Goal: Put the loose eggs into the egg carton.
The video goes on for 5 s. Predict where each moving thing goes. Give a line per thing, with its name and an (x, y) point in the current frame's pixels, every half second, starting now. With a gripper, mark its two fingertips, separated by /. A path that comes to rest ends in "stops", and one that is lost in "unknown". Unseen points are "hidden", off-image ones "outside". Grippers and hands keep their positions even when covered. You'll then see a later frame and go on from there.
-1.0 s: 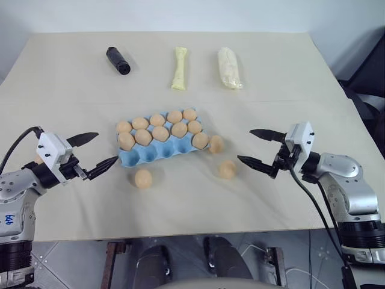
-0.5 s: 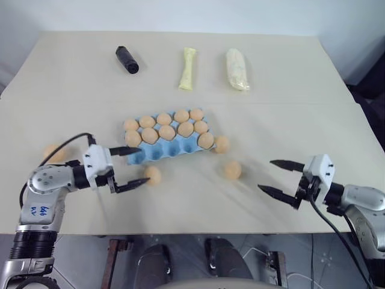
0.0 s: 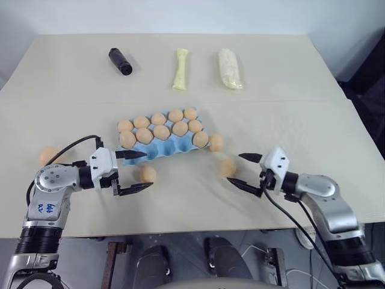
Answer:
brown egg: (227, 168) (217, 159) (192, 134) (186, 138) (180, 142) (178, 144) (177, 144) (174, 144) (173, 145) (177, 146) (179, 145)
brown egg: (216, 143) (215, 143) (216, 143) (214, 142) (212, 142) (211, 143) (210, 144) (197, 139) (155, 141) (159, 149) (162, 149)
brown egg: (148, 175) (142, 176) (135, 173) (133, 173) (130, 173) (129, 174) (128, 175) (125, 175) (124, 177) (128, 176) (130, 175)
brown egg: (50, 157) (50, 157) (51, 156) (48, 158) (46, 159) (45, 160) (43, 161) (38, 163) (37, 164) (41, 162) (45, 160)
blue egg carton: (162, 137) (161, 137) (161, 137) (160, 137) (158, 137) (157, 137) (155, 137) (152, 138) (151, 138) (155, 138) (158, 138)
left gripper: (147, 154)/(153, 183) (139, 157)/(148, 183) (124, 156)/(137, 180) (134, 156)/(146, 183) (145, 156)/(154, 185) (140, 157)/(151, 185) (130, 160)/(144, 186) (87, 174)/(109, 193) (95, 176)/(117, 194) (99, 179)/(120, 196) (94, 185)/(115, 202)
right gripper: (238, 155)/(227, 178) (223, 151)/(212, 166) (205, 128)/(193, 144) (229, 135)/(216, 154) (253, 143)/(238, 164) (234, 140)/(225, 159) (207, 137)/(203, 151) (194, 130)/(191, 149) (150, 130)/(146, 151) (179, 132)/(176, 164) (236, 160)/(230, 188)

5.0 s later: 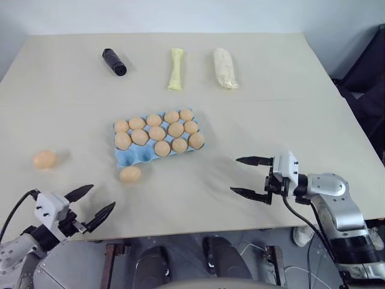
brown egg: (179, 145) (181, 144) (181, 144) (181, 144) (180, 144) (182, 142) stops
brown egg: (162, 149) (164, 148) (164, 148) (164, 148) (162, 146) (165, 144) (164, 143) (169, 142) stops
brown egg: (130, 175) (132, 173) (140, 169) (139, 170) (135, 170) (137, 172) (140, 176) (149, 144) stops
brown egg: (45, 160) (48, 158) (48, 157) (48, 158) (48, 158) (48, 158) (48, 158) (54, 154) (52, 155) stops
blue egg carton: (158, 138) (159, 137) (159, 136) (159, 137) (159, 136) (161, 134) (162, 132) stops
left gripper: (94, 185)/(115, 202) (122, 171)/(144, 184) (131, 173)/(137, 177) (134, 165)/(147, 176) (108, 162)/(132, 177) (129, 162)/(150, 175) (138, 166)/(152, 175) (146, 130)/(164, 144) (127, 130)/(150, 142) (72, 145)/(100, 147) (17, 160)/(50, 152)
right gripper: (236, 160)/(230, 188) (235, 152)/(226, 181) (220, 152)/(214, 184) (219, 150)/(211, 181) (218, 149)/(211, 179) (217, 151)/(209, 181) (215, 150)/(208, 180) (213, 149)/(205, 180) (210, 148)/(202, 180) (206, 150)/(199, 182) (202, 152)/(196, 185)

